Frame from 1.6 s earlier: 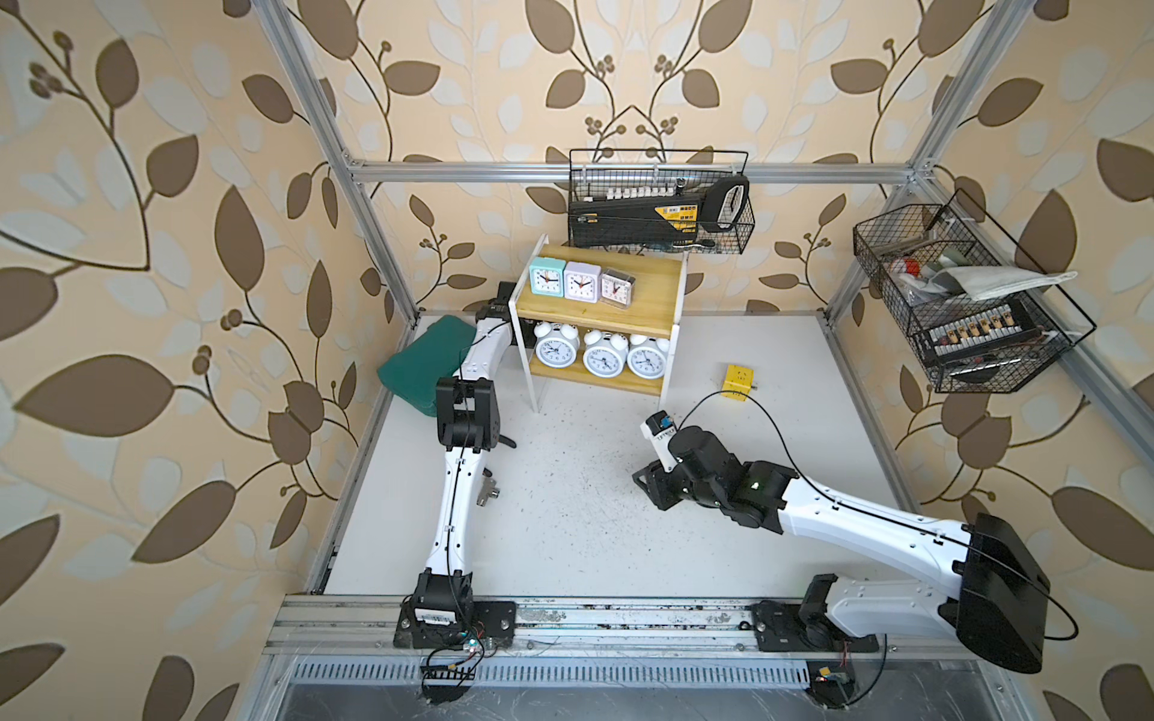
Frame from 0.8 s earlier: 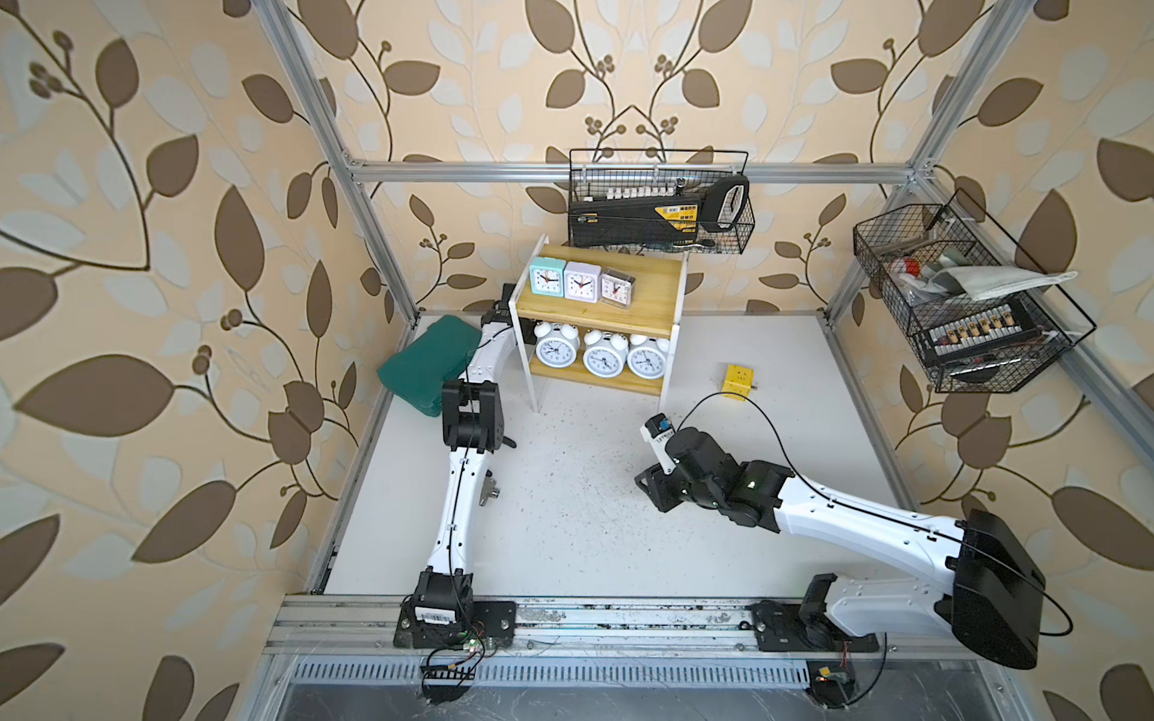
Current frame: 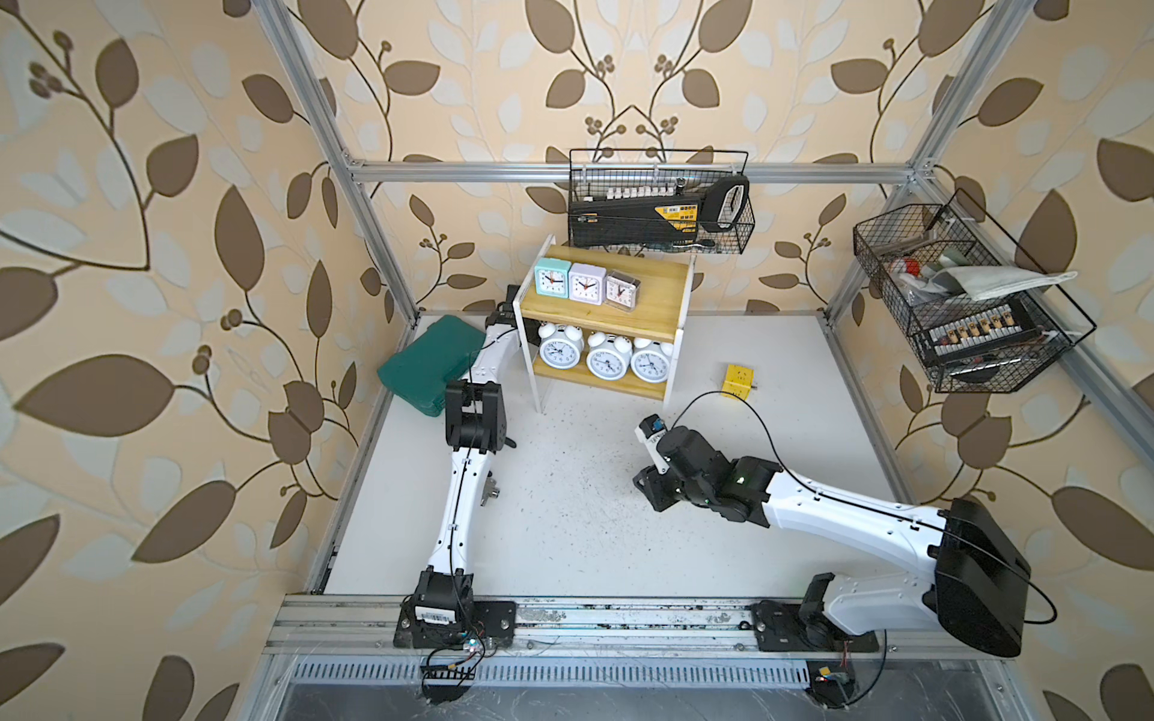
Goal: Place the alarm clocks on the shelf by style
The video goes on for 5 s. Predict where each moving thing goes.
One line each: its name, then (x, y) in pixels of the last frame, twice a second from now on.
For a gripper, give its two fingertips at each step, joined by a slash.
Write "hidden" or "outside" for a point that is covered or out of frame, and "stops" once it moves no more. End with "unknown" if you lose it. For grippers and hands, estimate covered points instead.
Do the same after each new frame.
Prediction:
light blue square alarm clock: hidden hidden hidden hidden (550, 391) (560, 401) (571, 410) (590, 419) (625, 434) (625, 452) (621, 449)
robot's left gripper: (538, 325)/(561, 335) (543, 328)/(561, 337) (508, 332)/(529, 337) (466, 337)/(491, 341) (526, 394)/(544, 407) (551, 419)/(568, 439) (560, 416)/(577, 438) (564, 418)/(584, 446) (586, 422)/(599, 450) (604, 433)/(608, 453) (611, 437)/(610, 453)
robot's right gripper: (635, 482)/(649, 474) (634, 483)/(648, 476) (630, 479)/(644, 471) (628, 469)/(646, 461) (602, 433)/(631, 432) (584, 413)/(607, 429) (579, 423)/(591, 434) (592, 432)/(600, 437) (636, 445)/(643, 440) stops

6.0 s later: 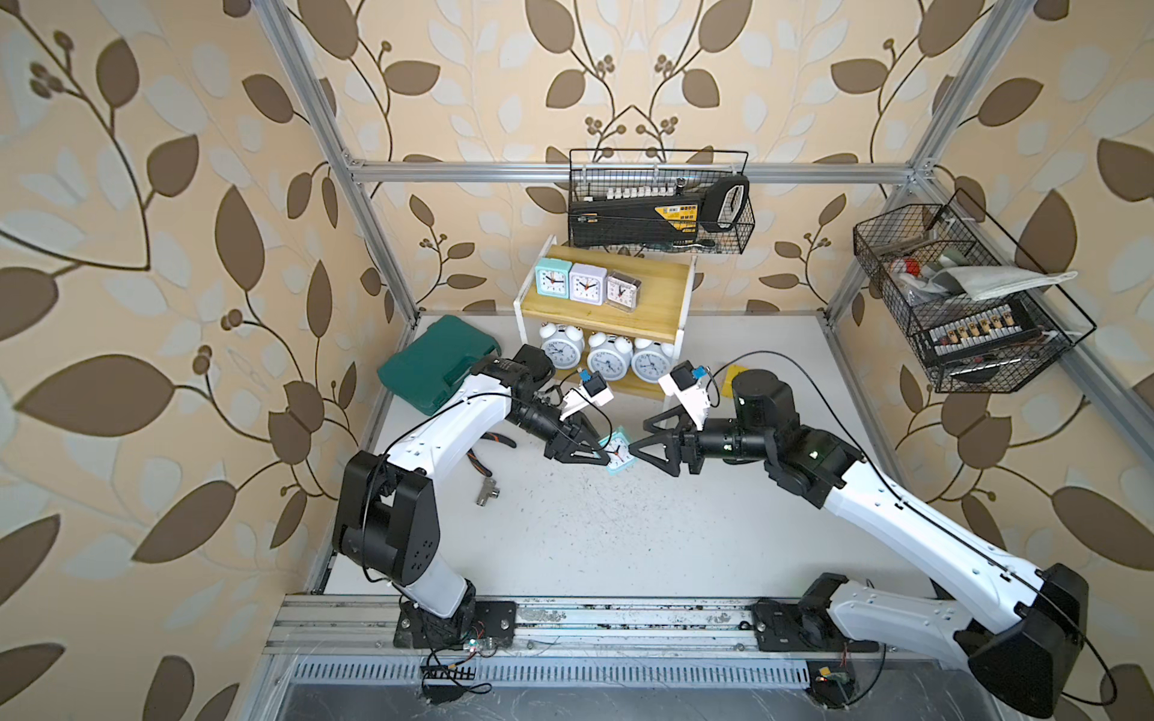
light blue square alarm clock: (615, 451) (617, 456) (620, 464) (630, 443) (661, 341) (661, 309) (661, 297) stops
robot's left gripper: (607, 452)/(608, 460) (609, 458)/(610, 468) (610, 463)/(610, 473) (607, 449)/(609, 479) (574, 420)/(582, 448) (558, 418)/(567, 442) (551, 412)/(560, 434) (547, 409)/(556, 431) (500, 410)/(526, 420) (463, 428)/(500, 428) (459, 425)/(498, 425)
robot's right gripper: (630, 449)/(644, 428) (625, 464)/(635, 446) (625, 460)/(630, 448) (636, 441)/(639, 434) (679, 340)/(683, 331) (676, 297)/(679, 287) (676, 295)/(679, 287) (672, 302)/(681, 284) (744, 296)/(784, 285) (756, 413)/(800, 420) (756, 419)/(800, 425)

